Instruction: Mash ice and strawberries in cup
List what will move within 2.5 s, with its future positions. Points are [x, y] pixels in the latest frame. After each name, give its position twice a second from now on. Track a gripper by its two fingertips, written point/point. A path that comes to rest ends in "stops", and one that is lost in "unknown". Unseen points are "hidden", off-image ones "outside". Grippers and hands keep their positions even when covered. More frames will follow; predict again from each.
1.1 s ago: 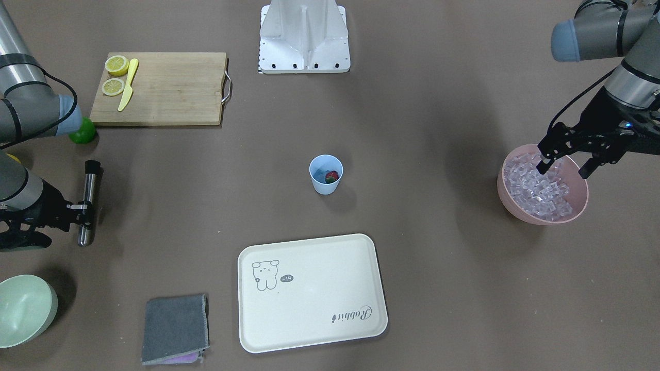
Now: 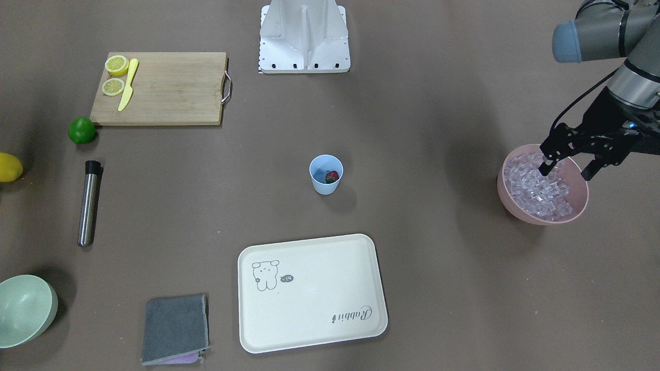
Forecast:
robot's left gripper: [583, 178]/[543, 174] [600, 194]/[559, 190] [659, 181]/[620, 178] outside outside outside

